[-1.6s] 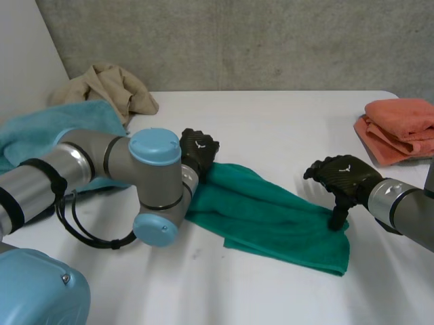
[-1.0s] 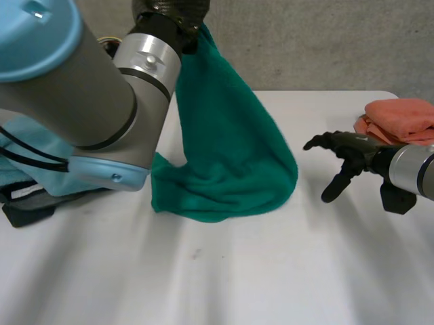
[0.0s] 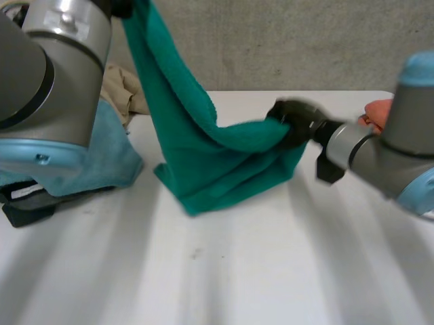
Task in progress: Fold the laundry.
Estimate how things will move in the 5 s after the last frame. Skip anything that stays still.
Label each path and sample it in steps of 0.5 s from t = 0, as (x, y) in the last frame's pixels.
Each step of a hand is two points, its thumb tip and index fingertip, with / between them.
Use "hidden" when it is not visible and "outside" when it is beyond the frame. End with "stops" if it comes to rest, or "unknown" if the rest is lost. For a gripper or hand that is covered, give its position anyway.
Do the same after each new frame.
green towel: (207, 135) (212, 172) (217, 208) (210, 222) (196, 210) (199, 202) (212, 142) (223, 149) (221, 194) (220, 196) (218, 177)
left robot hand: (126, 14)/(136, 1) (166, 92)/(178, 69) (205, 171)/(221, 137) (211, 196)/(226, 161) (178, 169)/(188, 139) (170, 157)/(182, 127) (171, 110)/(181, 83) (173, 170)/(184, 142) (150, 194)/(162, 157) (146, 202)/(159, 179) (136, 102)/(147, 71)
right robot hand: (280, 145)/(269, 122) (273, 170)/(259, 148) (265, 195)/(250, 174) (261, 204)/(245, 184) (276, 217)/(256, 186) (296, 222)/(276, 185) (296, 144)/(285, 121) (289, 165)/(273, 143) (287, 226)/(270, 208) (288, 232)/(271, 215) (309, 234)/(285, 176)

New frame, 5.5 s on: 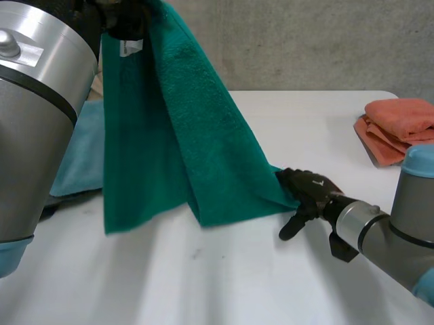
green towel: (182, 132) (183, 132) (199, 142) (216, 151) (232, 161) (236, 164) (240, 166) (250, 194) (256, 214) (254, 198) (254, 198)
left robot hand: (136, 35)/(148, 12) (103, 37)/(118, 14) (110, 79)/(122, 54) (118, 121)/(126, 95) (125, 162)/(130, 135) (109, 167)/(114, 141) (97, 190)/(103, 164) (95, 213)/(106, 187) (99, 227)/(113, 200) (117, 173)/(123, 150) (140, 159)/(146, 132)
right robot hand: (283, 236)/(277, 175) (323, 161)/(313, 139) (322, 167)/(310, 146) (322, 172)/(307, 152) (321, 177)/(304, 159) (341, 201)/(338, 180) (366, 199)/(352, 179) (382, 218)/(364, 202) (393, 226)/(374, 213) (368, 177)/(353, 164) (381, 135)/(362, 95)

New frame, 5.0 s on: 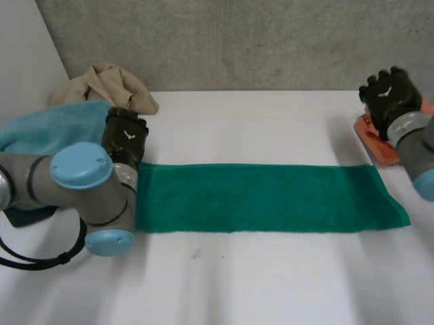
green towel: (254, 198) (254, 197) (254, 197) (322, 209) (290, 205) (278, 211) (276, 212) (272, 211) (258, 214) (244, 217) (241, 218)
left robot hand: (140, 159)/(146, 132) (133, 182)/(139, 138) (126, 205)/(133, 144) (123, 210)/(130, 144) (120, 210)/(127, 141) (157, 185)/(171, 112) (186, 197)/(198, 133) (201, 214)/(211, 160) (182, 209)/(193, 148) (164, 204)/(175, 135) (186, 223)/(197, 153)
right robot hand: (381, 135)/(362, 95) (384, 172)/(369, 140) (388, 208)/(376, 186) outside (229, 198)/(218, 183) (284, 198)/(256, 150) (322, 221)/(292, 170) (334, 245)/(308, 202) (274, 250)/(254, 223) (213, 255)/(199, 245) (248, 249)/(223, 216)

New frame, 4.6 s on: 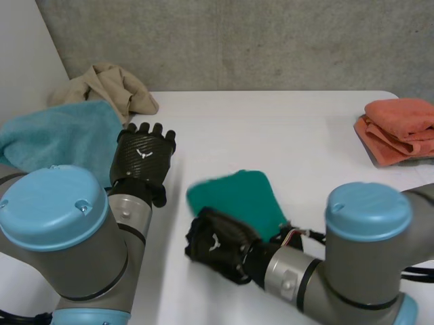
green towel: (241, 218) (241, 218) (241, 218) (241, 218) (270, 201) (344, 158) (417, 115) stops
left robot hand: (160, 203)/(172, 133) (193, 228)/(204, 158) (202, 238)/(212, 169) (179, 237)/(186, 169) (158, 236)/(162, 169) (155, 236)/(159, 169) (153, 236)/(156, 169) (153, 234)/(155, 167) (134, 171)/(128, 100) (122, 166)/(115, 98) (101, 163)/(97, 106)
right robot hand: (201, 256)/(188, 249) (259, 247)/(232, 208) (288, 248)/(256, 194) (287, 254)/(254, 205) (282, 256)/(250, 214) outside outside outside (372, 86)/(361, 20) (333, 175)/(317, 116) (307, 229)/(288, 173)

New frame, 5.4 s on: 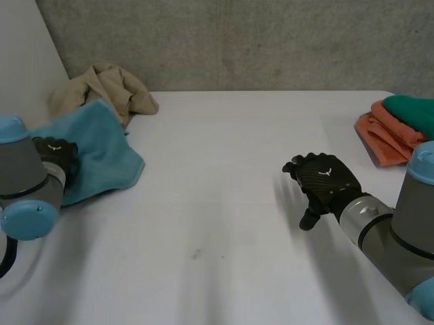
light blue towel: (76, 154) (148, 137) (200, 187) (220, 207) (220, 207) (234, 189) (247, 171) (254, 141) (241, 97) (241, 191) (241, 191)
left robot hand: (71, 176)/(76, 152) (182, 157)/(193, 118) (150, 180)/(166, 127) (134, 215)/(154, 159) (129, 259)/(151, 207) (140, 212)/(158, 169) (151, 166)/(166, 131) (157, 119)/(168, 90) (144, 109)/(156, 72) (140, 255)/(167, 198) (103, 211)/(128, 159)
right robot hand: (304, 227)/(285, 169) (319, 216)/(301, 159) (314, 231)/(286, 175) (290, 231)/(260, 182) (252, 221)/(226, 184) (283, 180)/(260, 145) (314, 139)/(294, 107) (340, 101)/(323, 70) (348, 106)/(330, 70) (374, 246)/(330, 192) (376, 209)/(336, 169)

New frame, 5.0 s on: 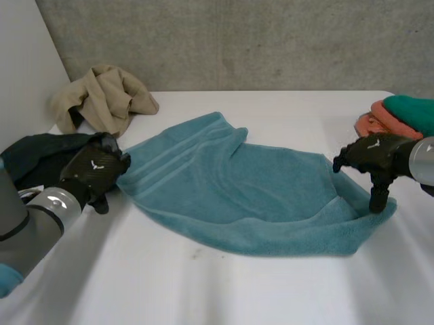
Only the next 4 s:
light blue towel: (241, 191) (241, 191) (246, 187) (250, 184) (252, 183) (248, 184) (248, 184) (239, 92) (234, 37)
left robot hand: (103, 211)/(128, 159) (113, 207)/(135, 168) (123, 204)/(143, 169) (130, 197)/(148, 166) (128, 174)/(142, 151) (117, 157)/(134, 129) (116, 162)/(132, 133) outside outside
right robot hand: (376, 209)/(336, 169) (360, 234)/(330, 202) (374, 214)/(354, 191) (386, 197)/(374, 182) (390, 194)/(379, 178) (413, 250)/(366, 196) (381, 228)/(340, 188) outside outside

